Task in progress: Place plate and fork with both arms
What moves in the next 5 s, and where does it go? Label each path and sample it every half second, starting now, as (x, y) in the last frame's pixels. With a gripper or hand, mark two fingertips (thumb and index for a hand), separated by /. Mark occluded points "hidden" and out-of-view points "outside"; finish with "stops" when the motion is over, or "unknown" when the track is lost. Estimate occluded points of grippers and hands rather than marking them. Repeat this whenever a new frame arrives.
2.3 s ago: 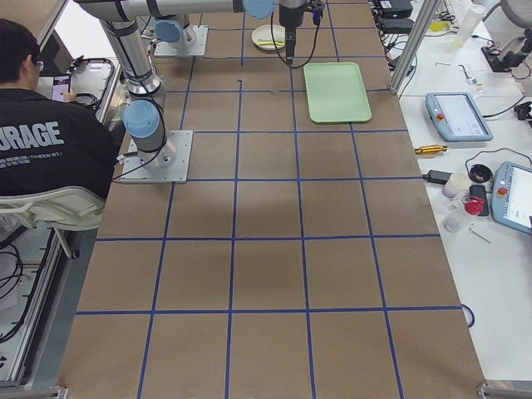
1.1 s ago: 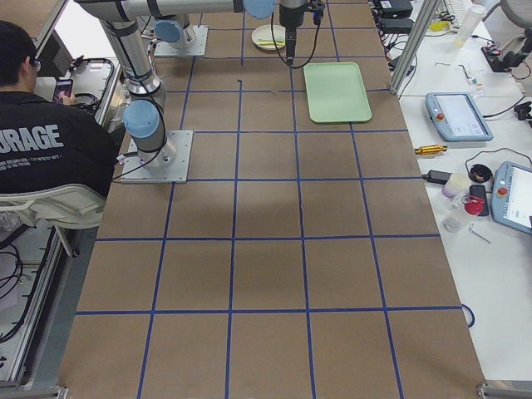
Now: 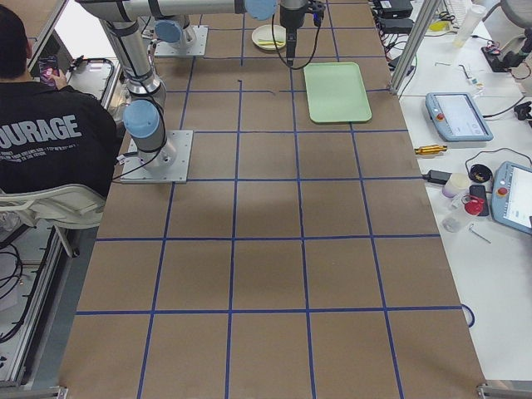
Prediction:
white round plate: (270, 37) (270, 37) (270, 37) (270, 37) (270, 37) (275, 36) (280, 35) (295, 47) (314, 65) (332, 82) (338, 86)
yellow plastic fork: (270, 42) (270, 42) (270, 42) (270, 42) (270, 42) (275, 42) (280, 42) (295, 54) (313, 71) (332, 88) (337, 93)
pale green spoon: (269, 39) (269, 39) (269, 39) (269, 39) (269, 39) (274, 39) (279, 38) (294, 51) (313, 68) (331, 85) (336, 90)
robot's left gripper: outside outside outside/(280, 8) (273, 9)/(272, 17) (269, 22)/(269, 29) (270, 30)/(270, 32) (278, 28)/(278, 29) (298, 32)/(298, 33) (327, 57)/(328, 57) (335, 75)/(335, 75) (336, 68)/(337, 70)

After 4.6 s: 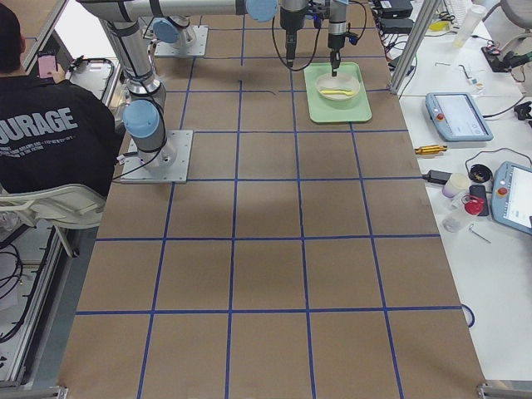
person's right hand: (49, 72)/(59, 66) (50, 72)/(59, 66) (50, 72)/(59, 66) (49, 71)/(60, 66) (47, 70)/(58, 65) (43, 69)/(55, 65) (42, 62)/(55, 57) stops
robot's left gripper: (335, 76)/(335, 76) (335, 62)/(336, 65) (315, 25)/(317, 34) outside/(295, 7) outside/(290, 6) outside/(290, 8) stops
robot's right gripper: (290, 51)/(290, 67) (290, 51)/(290, 67) (290, 51)/(290, 67) (290, 52)/(290, 67) (295, 54)/(295, 69) (328, 67)/(331, 82) (347, 79)/(347, 92) (340, 86)/(340, 94) (335, 90)/(334, 98) (333, 92)/(333, 99) (331, 95)/(331, 99)

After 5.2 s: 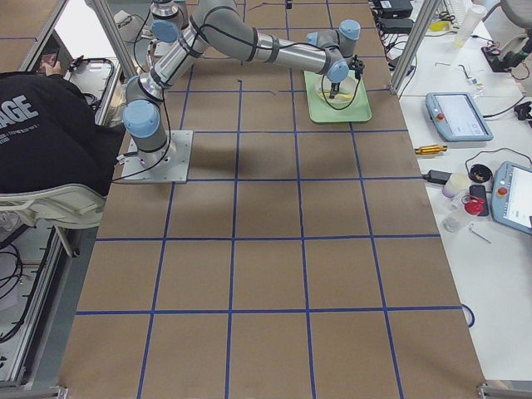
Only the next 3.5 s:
yellow plastic fork: (337, 93) (337, 99) (337, 104) (336, 109) (336, 110) stops
person's right hand: (45, 65)/(57, 62) (46, 65)/(59, 61) (47, 65)/(60, 61) (52, 66)/(65, 62) (67, 72)/(78, 67) (81, 77)/(91, 72) outside outside
robot's right gripper: (332, 95)/(332, 98) (336, 87)/(336, 90) (336, 99)/(337, 102) (331, 109)/(332, 112) (331, 103)/(334, 113) (314, 84)/(317, 98) (291, 59)/(293, 74) (286, 51)/(288, 67)

